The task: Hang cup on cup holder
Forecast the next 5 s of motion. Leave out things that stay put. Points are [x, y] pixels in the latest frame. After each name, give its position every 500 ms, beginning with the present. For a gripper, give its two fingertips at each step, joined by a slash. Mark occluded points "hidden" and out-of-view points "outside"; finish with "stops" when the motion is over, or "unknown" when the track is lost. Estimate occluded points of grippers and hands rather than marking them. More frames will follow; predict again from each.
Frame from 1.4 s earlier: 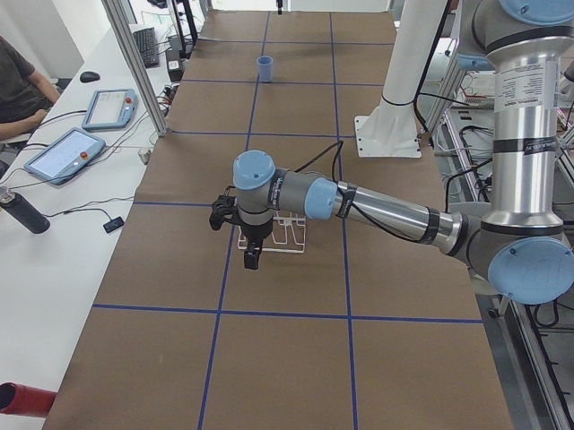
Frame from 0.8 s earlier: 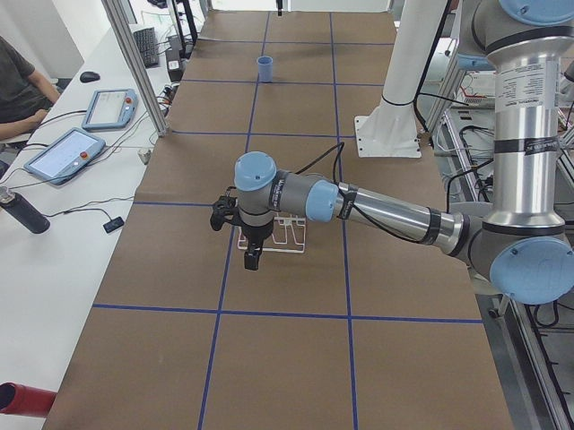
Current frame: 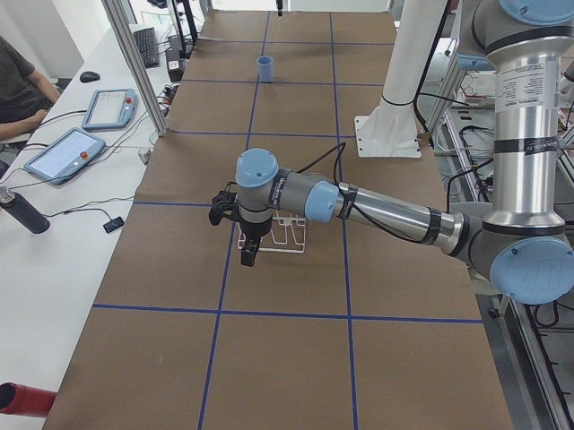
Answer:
light blue cup: [265, 69] [265, 69] [265, 69] [265, 69] [265, 69] [265, 69] [265, 69] [263, 64] [264, 59] [267, 57] [271, 55]
robot's left gripper: [250, 263]/[260, 236] [248, 262]/[259, 235] [248, 261]/[258, 234] [248, 262]/[258, 235] [248, 261]/[258, 234] [248, 261]/[258, 234] [247, 261]/[258, 234] [247, 261]/[258, 234] [248, 254]/[257, 227] [242, 196]/[247, 170] [246, 128]/[244, 103]
robot's right gripper: [278, 16]/[277, 9] [280, 17]/[278, 10] [276, 29]/[275, 22] [272, 50]/[271, 43] [266, 57]/[266, 50] [262, 60]/[262, 53] [264, 64]/[264, 58] [263, 60]/[263, 60] [260, 47]/[260, 46] [263, 47]/[263, 47] [270, 51]/[271, 51]

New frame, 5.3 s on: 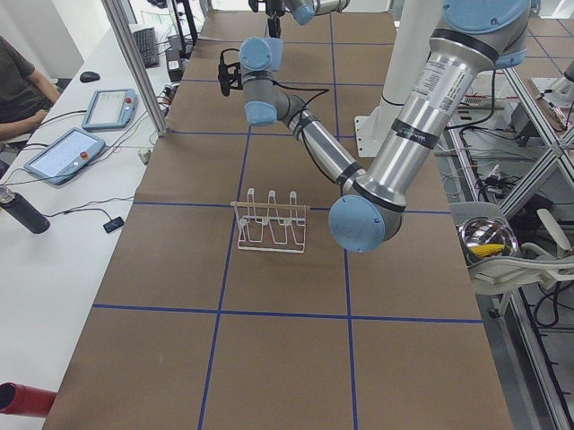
light blue cup: [273, 54] [274, 51] [276, 48] [278, 46] [281, 45] [285, 44] [287, 43] stops
robot's left gripper: [255, 108]/[252, 83] [264, 88]/[259, 61] [261, 76]/[253, 51] [265, 76]/[255, 52] [275, 71]/[264, 50] [277, 66]/[266, 45] [283, 66]/[273, 45] [287, 64]/[276, 44] [289, 63]/[279, 42] stops
robot's right gripper: [272, 50]/[272, 50] [275, 47]/[275, 48] [279, 53]/[280, 54] [279, 51]/[280, 52] [279, 50]/[280, 51] [287, 52]/[287, 53] stops

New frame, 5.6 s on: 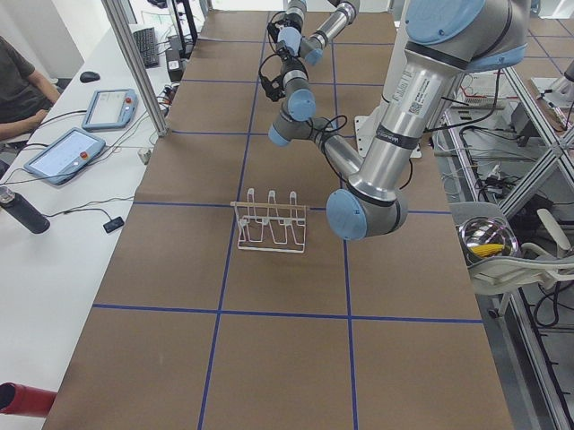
light blue cup: [289, 41] [261, 74] [234, 106] [206, 139] [220, 153] [237, 166] [248, 175] [252, 181] [254, 187] [254, 193] [254, 198]
robot's left gripper: [291, 59]/[282, 44] [270, 76]/[265, 59] [231, 106]/[228, 86] [204, 143]/[204, 122] [226, 160]/[227, 142] [239, 170]/[239, 154] [246, 174]/[246, 160] [249, 180]/[249, 166] [251, 186]/[251, 172] [251, 190]/[252, 177] [251, 197]/[252, 183]
robot's right gripper: [280, 35]/[290, 56] [272, 32]/[278, 51] [263, 41]/[265, 54] [264, 43]/[262, 46] [259, 37]/[255, 33] [257, 31]/[254, 26] [259, 27]/[256, 22] stops

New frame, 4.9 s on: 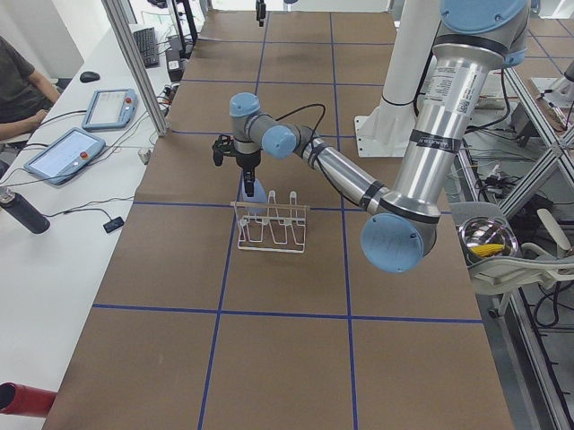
robot's left gripper: [251, 196]/[251, 182] [254, 193]/[255, 173] [252, 194]/[256, 172] [245, 224]/[255, 202] [238, 253]/[251, 228] [239, 277]/[251, 250] [239, 263]/[252, 235] [240, 260]/[253, 233] [240, 259]/[253, 232] [241, 264]/[254, 237] [244, 276]/[255, 248]
robot's right gripper: [259, 26]/[257, 21] [259, 26]/[256, 21] [257, 23]/[255, 17] [260, 8]/[256, 0] [270, 4]/outside [276, 7]/outside [279, 10]/[275, 1] [280, 13]/[275, 5] [280, 14]/[276, 6] [281, 10]/[278, 2] [281, 8]/[278, 0]

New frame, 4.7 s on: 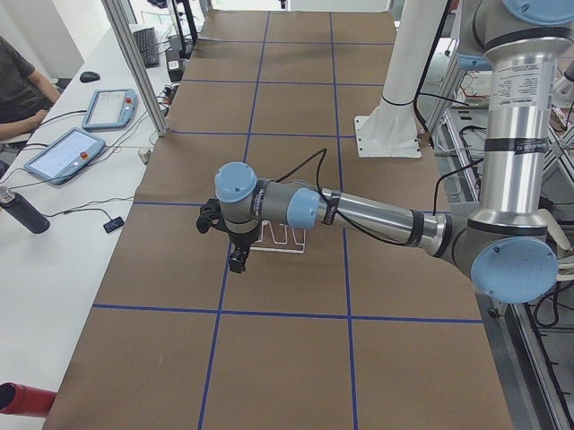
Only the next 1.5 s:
robot's left gripper: [242, 269]/[254, 241] [244, 279]/[255, 251] [243, 287]/[252, 259] [242, 287]/[250, 258]

